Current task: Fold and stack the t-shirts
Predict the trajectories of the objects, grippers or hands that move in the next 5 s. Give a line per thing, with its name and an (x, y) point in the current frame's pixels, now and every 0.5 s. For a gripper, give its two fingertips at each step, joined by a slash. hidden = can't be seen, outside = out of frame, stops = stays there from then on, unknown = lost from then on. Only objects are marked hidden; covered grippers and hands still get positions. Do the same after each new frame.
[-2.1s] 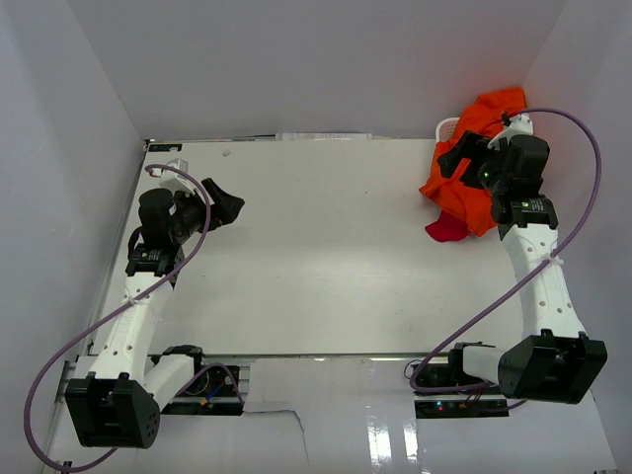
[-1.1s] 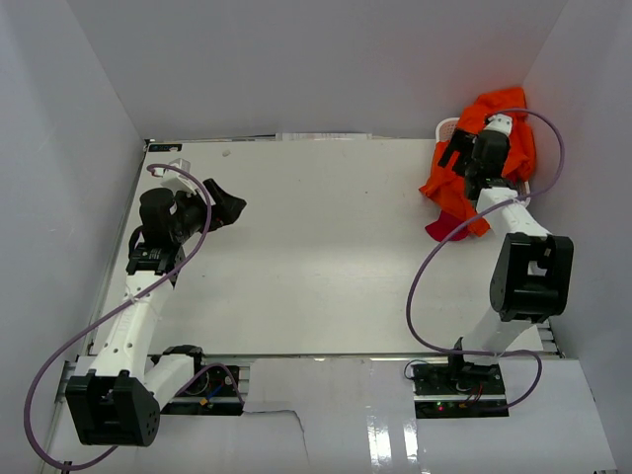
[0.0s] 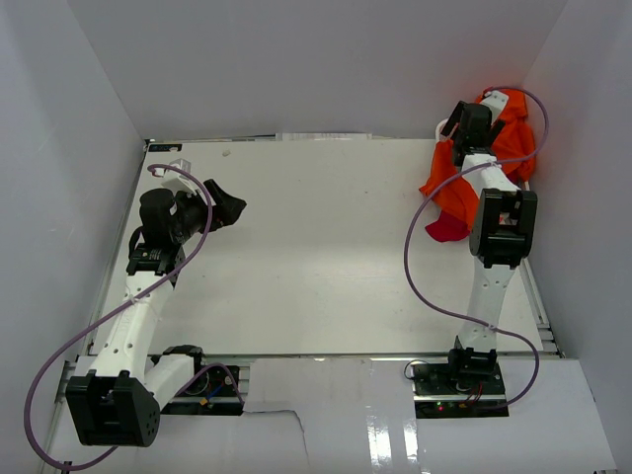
orange t-shirt: (480, 161) (480, 161) (480, 161) (480, 161) (479, 162) (473, 166) (455, 169) (420, 180) (362, 222) (320, 252) (318, 254)
robot's right gripper: (457, 126)/(482, 138) (456, 132)/(478, 143) (463, 133)/(481, 144) (473, 139)/(475, 140) (470, 142)/(470, 142) (437, 126)/(437, 126) (444, 86)/(444, 86) (445, 38)/(445, 38) (328, 121)/(328, 121) (293, 195)/(293, 195) (267, 214)/(267, 214)

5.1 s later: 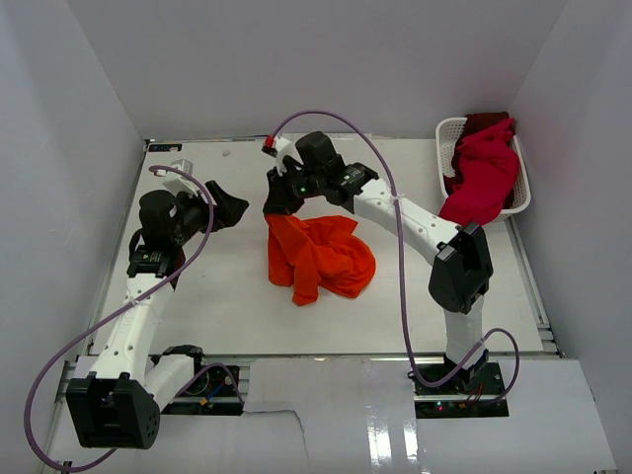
orange t-shirt: (318, 255) (308, 248) (307, 248) (307, 248) (307, 248) (307, 248) (308, 248) (308, 248) (314, 241) (321, 234) (337, 226)
robot's left gripper: (222, 206)/(246, 202) (222, 206)/(246, 202) (223, 206)/(247, 202) (223, 207)/(248, 203) (223, 207)/(248, 203) (223, 207)/(248, 203) (223, 207)/(248, 203) (224, 207)/(248, 203) (239, 203)/(259, 200) (260, 164)/(275, 166) (272, 172)/(284, 179)
robot's right gripper: (265, 210)/(265, 210) (260, 176)/(285, 163) (292, 213)/(313, 196) (303, 261)/(317, 249) (297, 270)/(310, 260) (295, 273)/(307, 265) (295, 276)/(304, 270) (305, 272)/(305, 272) (332, 220)/(332, 220) (380, 186)/(380, 186) (407, 163)/(407, 163)

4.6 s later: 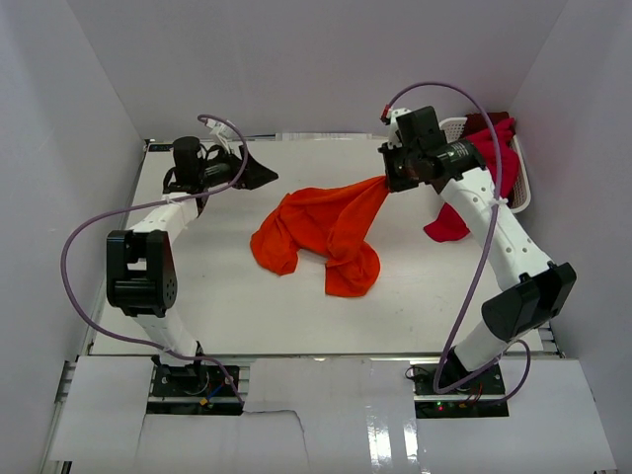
orange t-shirt: (323, 232) (342, 223) (341, 226) (340, 230) (340, 229) (338, 220) (338, 195) (322, 183) (314, 178) (298, 183) (301, 173)
robot's left gripper: (264, 171)/(278, 175) (281, 175)/(292, 182) (300, 183)/(308, 186) (309, 193)/(317, 195) (308, 199)/(312, 200) (308, 186)/(308, 186) (296, 144)/(296, 144) (272, 139)/(272, 139) (235, 134)/(235, 134) (214, 124)/(214, 124) (227, 143)/(227, 143)
robot's right gripper: (388, 185)/(388, 185) (409, 162)/(409, 162) (400, 181)/(400, 181) (398, 181)/(398, 181) (397, 179)/(397, 179) (395, 165)/(395, 165) (413, 138)/(413, 138) (402, 136)/(402, 136) (427, 131)/(427, 131) (425, 114)/(425, 114) (432, 121)/(432, 121)

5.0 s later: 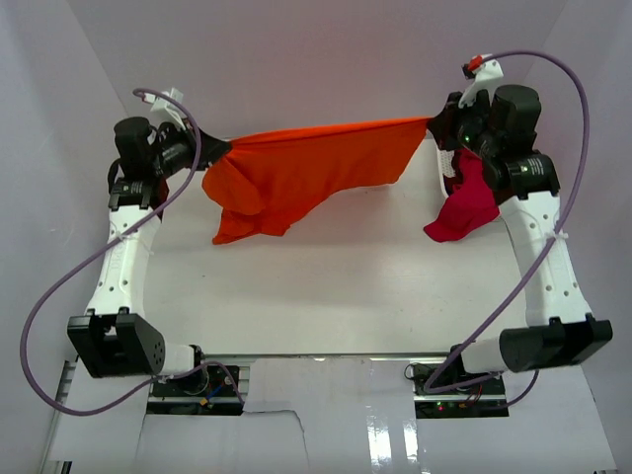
orange t-shirt: (301, 173) (333, 216) (338, 235) (341, 251) (342, 253) (342, 253) (342, 253) (343, 253) (344, 253) (347, 232) (349, 203)
robot's left gripper: (227, 143)/(227, 143) (256, 203)/(256, 203) (263, 235)/(273, 235) (256, 223)/(277, 224) (278, 247)/(292, 245) (276, 267)/(290, 265) (273, 280)/(289, 276) (280, 279)/(289, 276) (286, 275)/(286, 275) (282, 198)/(282, 198) (248, 165)/(248, 165)
robot's right gripper: (432, 122)/(432, 122) (448, 177)/(448, 177) (451, 211)/(451, 211) (460, 220)/(460, 220) (457, 227)/(457, 227) (456, 227)/(456, 227) (456, 227)/(456, 227) (455, 228)/(455, 228) (454, 229)/(454, 229) (457, 202)/(457, 202) (464, 145)/(464, 145)

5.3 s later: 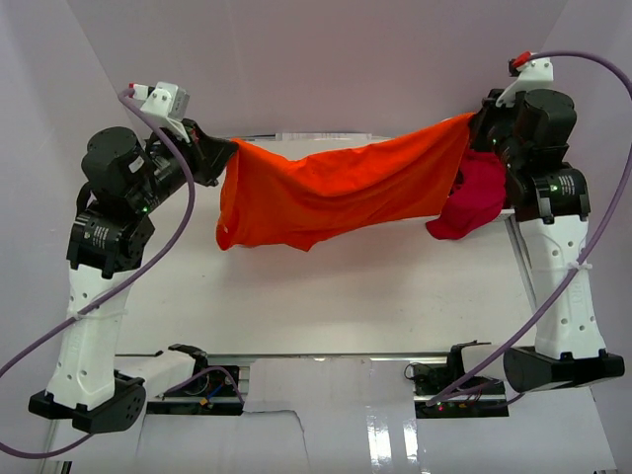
orange t-shirt: (342, 188) (340, 211) (318, 229) (306, 259) (311, 288) (309, 284) (311, 288) (311, 291) (310, 294) (304, 293) (297, 292)
robot's left gripper: (237, 143)/(237, 143) (260, 200)/(260, 200) (291, 238)/(291, 238) (367, 296)/(367, 296) (393, 320)/(393, 320) (376, 306)/(376, 306) (392, 314)/(392, 314) (393, 310)/(393, 310) (390, 312)/(390, 312) (388, 308)/(393, 317) (380, 280)/(387, 295)
robot's right gripper: (471, 120)/(471, 120) (412, 122)/(412, 122) (311, 153)/(311, 153) (262, 178)/(262, 178) (246, 183)/(246, 183) (252, 166)/(252, 166) (251, 175)/(251, 175) (254, 192)/(254, 192) (262, 200)/(262, 200) (263, 205)/(265, 196) (319, 137)/(332, 127)

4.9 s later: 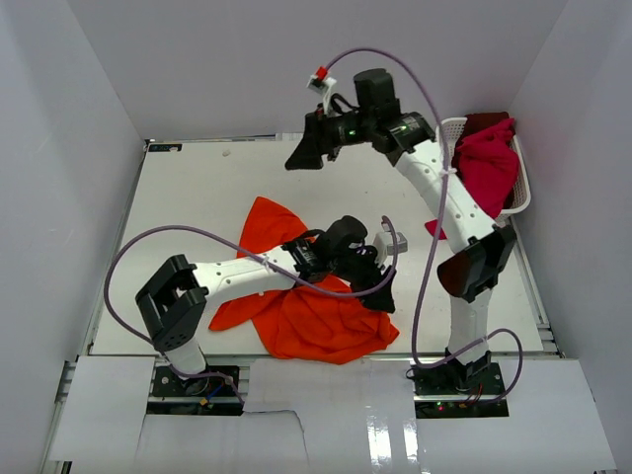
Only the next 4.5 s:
robot's left gripper: (388, 296)/(395, 309) (345, 238)/(359, 256) (252, 210)/(272, 211) (241, 217)/(263, 213) (233, 221)/(254, 215) (233, 223)/(254, 216) (233, 226)/(254, 219) (232, 227)/(253, 220) (233, 229)/(254, 222) (227, 229)/(249, 221)
robot's right gripper: (285, 165)/(294, 155) (342, 151)/(360, 140) (369, 267)/(392, 262) (367, 292)/(388, 282) (351, 316)/(369, 305) (363, 325)/(380, 314) (362, 325)/(376, 315) (359, 320)/(369, 312) (367, 316)/(370, 313) (370, 302)/(370, 302)

